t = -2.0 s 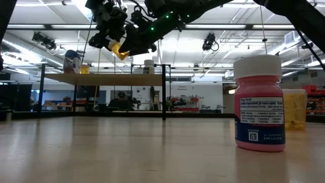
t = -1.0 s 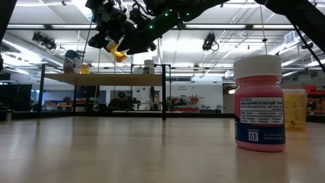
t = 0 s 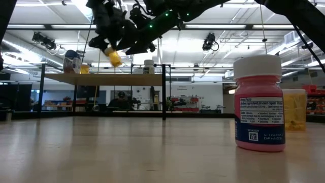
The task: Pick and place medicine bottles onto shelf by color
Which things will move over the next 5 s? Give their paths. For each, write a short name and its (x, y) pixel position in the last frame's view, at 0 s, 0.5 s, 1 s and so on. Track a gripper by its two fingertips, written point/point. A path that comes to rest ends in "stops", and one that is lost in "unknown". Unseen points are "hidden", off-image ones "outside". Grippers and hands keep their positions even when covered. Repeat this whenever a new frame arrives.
small amber pill bottle: (113, 57) (99, 65) (101, 70) stops
robot's left gripper: (107, 57)/(114, 51) (95, 62)/(101, 60) (97, 68)/(103, 66) (96, 68)/(102, 66) (95, 67)/(101, 65) (115, 37)/(122, 31) (130, 1)/outside outside outside outside outside
robot's right gripper: (117, 48)/(126, 53) (112, 45)/(122, 51) (110, 43)/(120, 49) (110, 43)/(120, 49) (110, 43)/(120, 50) (122, 39)/(132, 47) (158, 23)/(166, 36) outside/(185, 13) outside outside/(240, 18) (219, 35)/(262, 58)

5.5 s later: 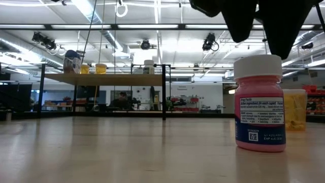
pink medicine bottle with white cap: (259, 103) (259, 103) (254, 103) (203, 89) (147, 78) (140, 81) (146, 89) (151, 96) (154, 101) (153, 107) (145, 107)
robot's right gripper: (242, 41)/(280, 60) (233, 54)/(272, 70) (237, 67)/(271, 78) (213, 64)/(236, 73) (137, 61)/(150, 69) (141, 78)/(151, 82) (130, 78)/(139, 82) (143, 83)/(152, 87) (159, 94)/(167, 97) (147, 95)/(158, 99) (135, 68)/(150, 77)

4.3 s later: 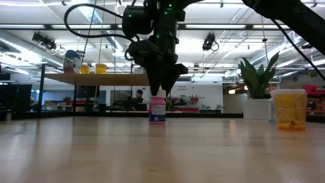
pink medicine bottle with white cap: (157, 107) (145, 107) stops
robot's left gripper: outside outside outside (117, 26)/(115, 11) (140, 69)/(139, 59) (147, 85)/(146, 81) (145, 96)/(149, 94) (141, 107)/(147, 107) (141, 107)/(147, 107) (141, 108)/(145, 106) (141, 106)/(145, 101)
robot's right gripper: (155, 96)/(164, 98) (133, 83)/(148, 90) (157, 51)/(170, 60) (174, 10)/(187, 20) outside outside outside stops

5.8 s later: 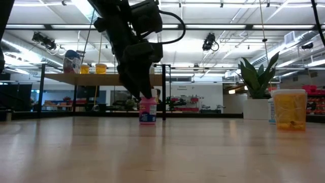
pink medicine bottle with white cap: (148, 107) (142, 104) (136, 100) (130, 97) (114, 67) (97, 54) (86, 51) (87, 56) (89, 62) (91, 66) (94, 66)
robot's left gripper: (144, 103)/(150, 98) (147, 102)/(152, 97) (147, 101)/(151, 98) (130, 91)/(134, 87) (112, 64)/(118, 58) (95, 52)/(103, 46) (81, 45)/(89, 43) (89, 53)/(97, 52) (94, 60)/(102, 60) (89, 61)/(98, 61) (93, 61)/(102, 61)

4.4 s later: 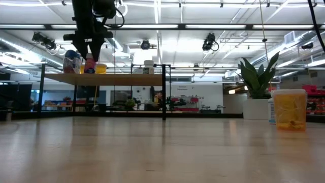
robot's left gripper: (89, 61)/(97, 61) (92, 61)/(102, 61) (94, 58)/(104, 57) (116, 24)/(125, 17) outside outside outside outside stops
robot's right gripper: outside outside outside outside (217, 19)/(237, 26) (258, 61)/(285, 61) (282, 80)/(301, 73) (282, 75)/(306, 81) (273, 87)/(300, 92) (278, 100)/(305, 103) (275, 87)/(301, 91)

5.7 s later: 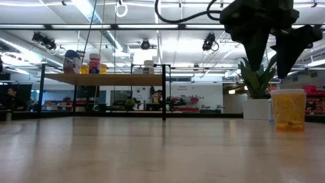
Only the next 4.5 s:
wide amber pill bottle: (289, 110) (289, 110) (288, 110) (287, 110) (287, 110) (287, 110) (286, 110) (266, 104) (218, 91) (181, 80)
robot's right gripper: (255, 72)/(281, 79) (253, 81)/(279, 87) (253, 89)/(280, 94) (268, 79)/(292, 82) (271, 89)/(293, 89) (274, 99)/(298, 100) (273, 102)/(298, 103) (275, 100)/(295, 102) (218, 87)/(239, 97) (166, 59)/(181, 74)

